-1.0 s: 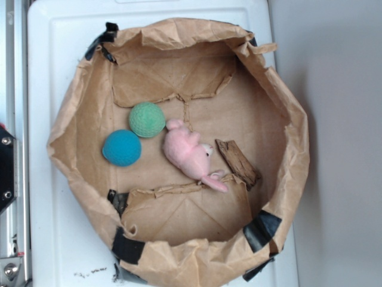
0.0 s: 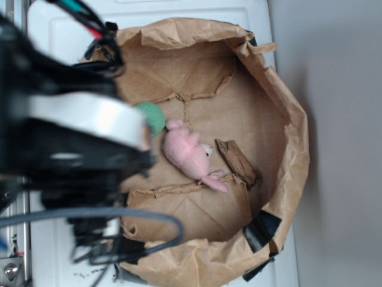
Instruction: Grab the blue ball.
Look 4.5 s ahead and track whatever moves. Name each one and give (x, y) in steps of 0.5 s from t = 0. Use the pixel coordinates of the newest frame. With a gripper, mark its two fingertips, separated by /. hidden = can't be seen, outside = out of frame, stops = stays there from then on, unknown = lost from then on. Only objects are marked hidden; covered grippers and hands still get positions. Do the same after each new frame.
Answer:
blue ball: hidden hidden hidden hidden (122, 148) hidden hidden hidden hidden (137, 144)
black robot gripper: (101, 130)/(101, 200) (113, 122)/(113, 189) (124, 114)/(124, 178) (135, 113)/(135, 171) (141, 115)/(141, 168) (136, 116)/(136, 167) (123, 114)/(123, 165) (127, 114)/(127, 164) (143, 114)/(143, 163) (159, 114)/(159, 162)

